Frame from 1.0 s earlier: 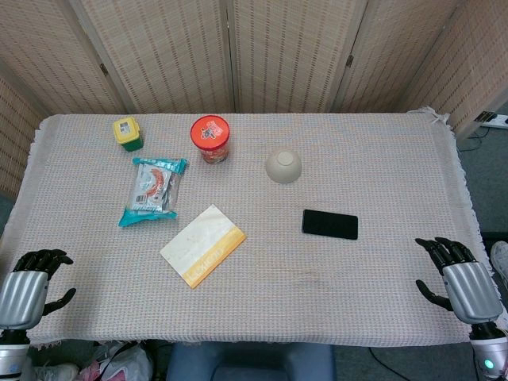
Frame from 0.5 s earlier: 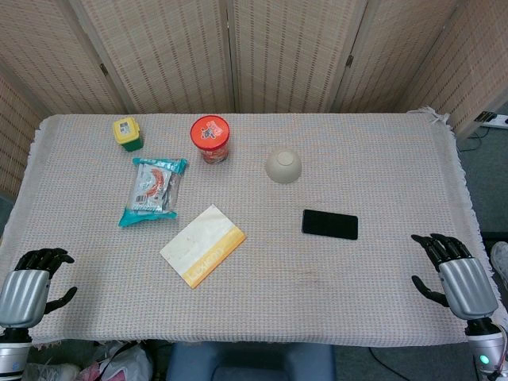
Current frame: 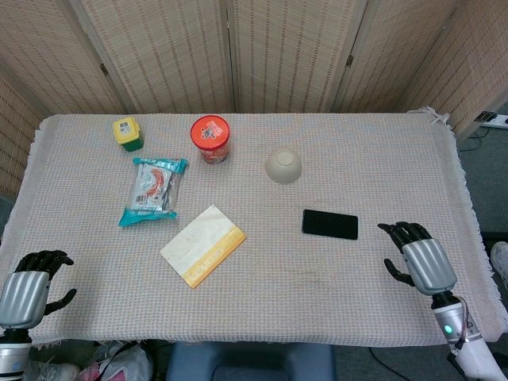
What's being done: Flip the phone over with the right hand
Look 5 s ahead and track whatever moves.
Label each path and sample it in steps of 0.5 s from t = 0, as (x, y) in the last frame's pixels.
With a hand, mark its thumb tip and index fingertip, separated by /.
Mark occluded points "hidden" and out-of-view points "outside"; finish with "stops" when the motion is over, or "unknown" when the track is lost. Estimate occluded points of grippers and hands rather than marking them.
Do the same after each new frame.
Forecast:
blue smartphone with black screen: (330, 225) (330, 225) (330, 225) (330, 225) (330, 225) (329, 225) (328, 225) (321, 237) (314, 241) (310, 229) (313, 218)
left robot hand: (75, 291)/(73, 263) (72, 292)/(71, 264) (71, 293)/(69, 266) (69, 294)/(67, 266) (67, 293)/(65, 265) (66, 293)/(64, 266) (65, 293)/(63, 265) (63, 292)/(61, 265) (63, 292)/(60, 264) (60, 293)/(56, 266) (59, 294)/(55, 266)
right robot hand: (386, 260)/(379, 225) (351, 244)/(342, 213) (337, 238)/(329, 208) (331, 238)/(321, 209) (329, 238)/(320, 208) (326, 237)/(318, 208) (323, 237)/(316, 211) (318, 249)/(309, 225) (312, 248)/(299, 232) (309, 230)/(298, 213) (318, 215)/(308, 197)

